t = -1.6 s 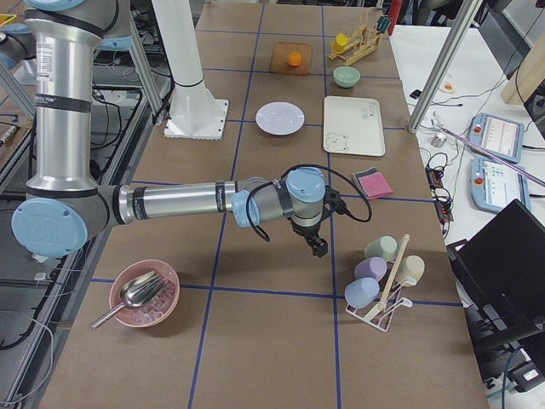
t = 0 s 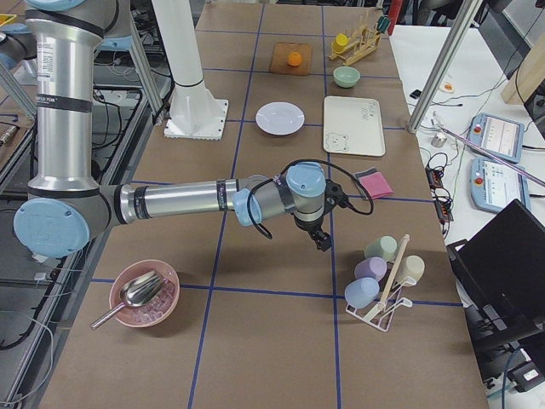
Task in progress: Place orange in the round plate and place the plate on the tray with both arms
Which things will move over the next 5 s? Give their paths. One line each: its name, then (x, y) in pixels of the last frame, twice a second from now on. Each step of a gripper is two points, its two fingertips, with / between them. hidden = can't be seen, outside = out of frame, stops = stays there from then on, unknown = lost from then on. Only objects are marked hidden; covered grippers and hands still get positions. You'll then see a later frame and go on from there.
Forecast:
robot's left gripper: outside/(304, 5) outside/(304, 6) (314, 3)/(303, 9) (309, 17)/(300, 24) (303, 32)/(294, 39) (300, 40)/(290, 48) (300, 45)/(290, 53) (298, 49)/(289, 57) (299, 51)/(289, 59) stops
robot's right gripper: (300, 225)/(319, 247) (300, 222)/(319, 243) (300, 218)/(319, 240) (301, 215)/(320, 236) stops

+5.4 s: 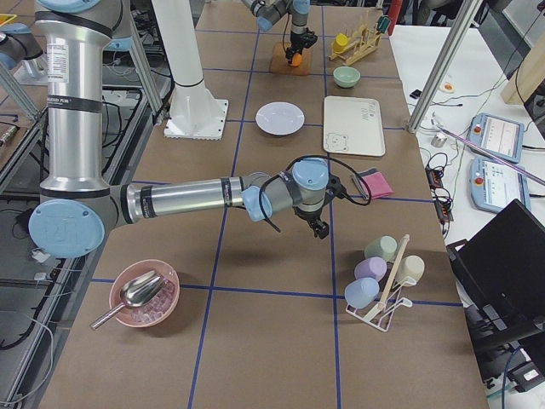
orange: (295, 60) (295, 60) (296, 62) (298, 64) (294, 77) (288, 96) (283, 114) stops
robot's left gripper: (299, 56)/(290, 64) (299, 56)/(290, 64) (298, 58)/(291, 64) (300, 65)/(293, 71) (294, 87)/(289, 94) (291, 105)/(286, 114) (285, 111)/(279, 120) (284, 113)/(278, 122) (285, 114)/(279, 123) (286, 111)/(278, 122) (288, 85)/(281, 94)
robot's right gripper: (298, 214)/(316, 234) (299, 213)/(317, 233) (300, 211)/(318, 231) (302, 209)/(320, 229) (302, 209)/(320, 229) (302, 210)/(320, 230) (302, 211)/(320, 231) (302, 211)/(320, 231) (302, 211)/(320, 231) (302, 211)/(320, 231) (305, 203)/(322, 224)

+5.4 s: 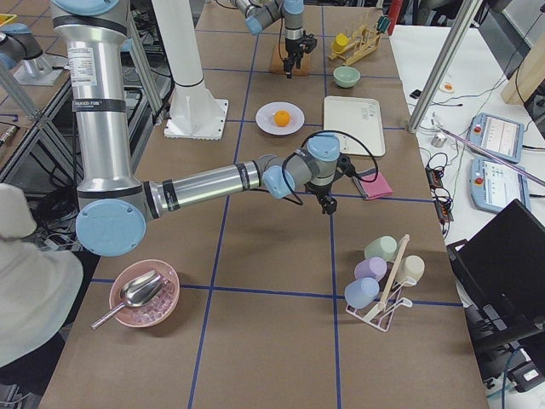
robot's left gripper: (301, 63)/(293, 72) (311, 44)/(302, 51) (319, 35)/(310, 42) stops
robot's right gripper: (308, 185)/(323, 204) (299, 157)/(309, 174) (288, 127)/(293, 145) (284, 110)/(286, 129) (282, 104)/(282, 124) (283, 98)/(280, 119) (285, 98)/(280, 118) (284, 109)/(277, 128) (280, 118)/(273, 136) stops

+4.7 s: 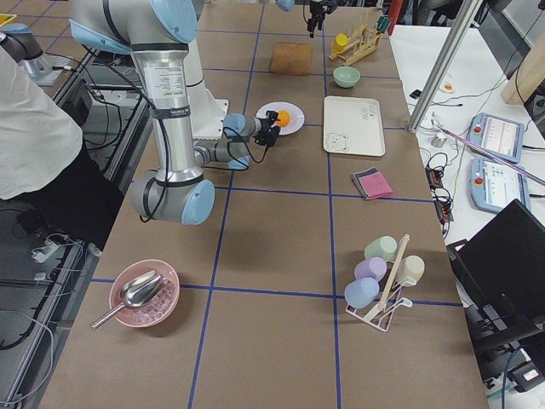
orange: (282, 118) (282, 118) (282, 118) (282, 118) (282, 117) (283, 116) (283, 116) (291, 110) (304, 107) (324, 111) (343, 116)
round white plate: (280, 118) (280, 118) (280, 118) (280, 118) (281, 117) (281, 117) (281, 117) (286, 111) (297, 107) (317, 111) (337, 115)
robot's right gripper: (279, 121)/(271, 138) (278, 121)/(271, 138) (278, 121)/(272, 137) (279, 120)/(273, 133) (277, 125)/(275, 129) (277, 124)/(275, 130) (278, 124)/(276, 129) (280, 121)/(280, 123) (285, 113)/(285, 114) (307, 116)/(307, 117) (330, 119)/(329, 120)

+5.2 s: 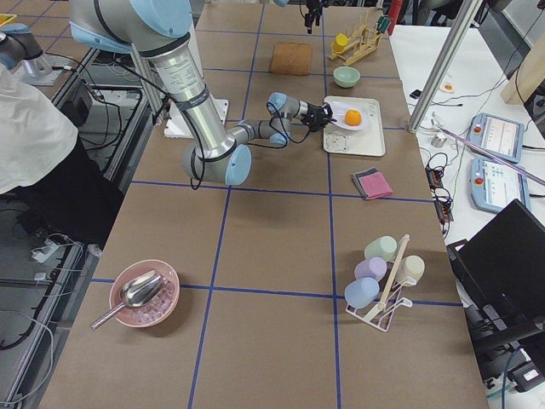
robot's left gripper: (317, 27)/(309, 34) (317, 27)/(309, 34) (317, 27)/(309, 34) (317, 27)/(310, 34) (318, 27)/(310, 34) (318, 27)/(310, 34) (318, 26)/(310, 34) (318, 26)/(310, 33) (318, 26)/(310, 33) (318, 26)/(309, 33) (320, 16)/(310, 23)
robot's right gripper: (335, 121)/(334, 122) (337, 123)/(336, 124) (339, 119)/(332, 128) (331, 111)/(321, 127) (318, 108)/(313, 128) (329, 124)/(332, 144) (334, 167)/(344, 188) (325, 207)/(340, 227) (327, 216)/(344, 237) (317, 223)/(333, 244) (316, 224)/(331, 246)

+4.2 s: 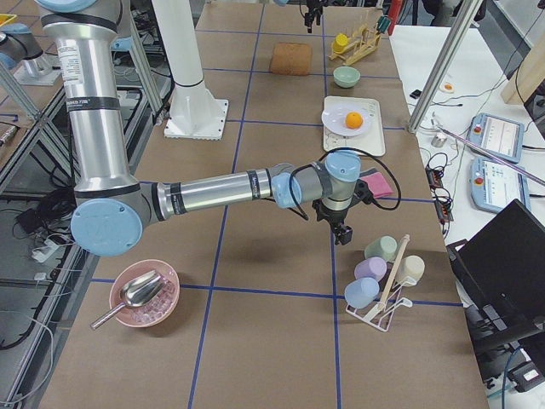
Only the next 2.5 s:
robot's left gripper: (318, 26)/(310, 33) (319, 23)/(310, 30) (321, 12)/(310, 19) stops
robot's right gripper: (321, 221)/(337, 242) (316, 223)/(332, 245) (314, 226)/(329, 248) stops

